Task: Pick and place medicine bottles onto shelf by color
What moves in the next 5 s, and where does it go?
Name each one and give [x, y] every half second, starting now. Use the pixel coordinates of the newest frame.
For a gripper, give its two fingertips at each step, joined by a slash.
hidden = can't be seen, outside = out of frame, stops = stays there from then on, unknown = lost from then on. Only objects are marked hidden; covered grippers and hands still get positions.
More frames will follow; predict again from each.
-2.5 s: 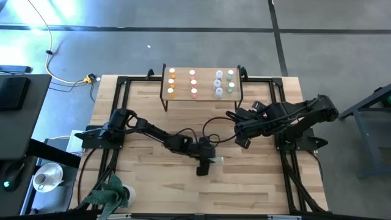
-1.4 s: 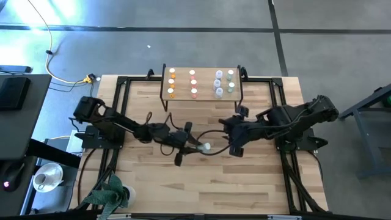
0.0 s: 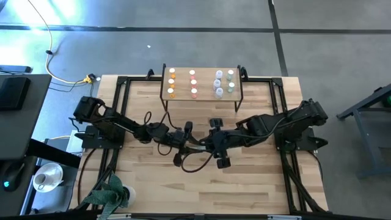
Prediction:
robot's left gripper: [204, 147]/[203, 151] [205, 142]/[204, 147] [206, 139]/[204, 147] stops
robot's right gripper: [206, 150]/[204, 141] [206, 147]/[205, 141] [207, 147]/[206, 141] [218, 131]/[219, 125] [229, 93]/[232, 88] [234, 93]/[238, 90] [234, 88]/[237, 85] [232, 99]/[235, 95] [229, 97]/[232, 93] stops

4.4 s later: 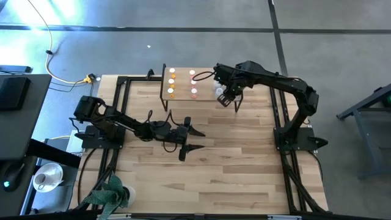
robot's left gripper: [205, 137]/[204, 147] [205, 137]/[204, 147] [205, 137]/[204, 147] [205, 137]/[204, 147] [205, 137]/[204, 147] [205, 137]/[204, 147] [203, 140]/[202, 149] [195, 138]/[194, 148] stops
robot's right gripper: [229, 96]/[232, 93] [230, 94]/[233, 91] [230, 95]/[234, 91] [229, 95]/[234, 91] [229, 94]/[234, 90] [228, 91]/[233, 87] [207, 82]/[211, 78] [206, 86]/[210, 83] [207, 89]/[211, 86] stops

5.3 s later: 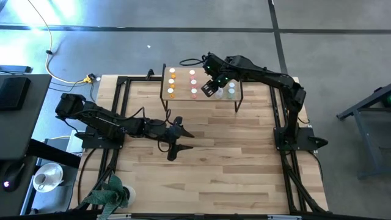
robot's left gripper: [194, 138]/[193, 147] [194, 138]/[193, 148] [180, 138]/[176, 148] [161, 135]/[157, 146] [156, 135]/[153, 145] [155, 137]/[152, 146] [155, 134]/[153, 144] stops
robot's right gripper: [211, 88]/[215, 84] [210, 90]/[214, 87] [215, 99]/[217, 94] [215, 117]/[216, 110] [231, 127]/[232, 121] [243, 134]/[243, 128] [249, 134]/[249, 127] [246, 136]/[246, 130] stops

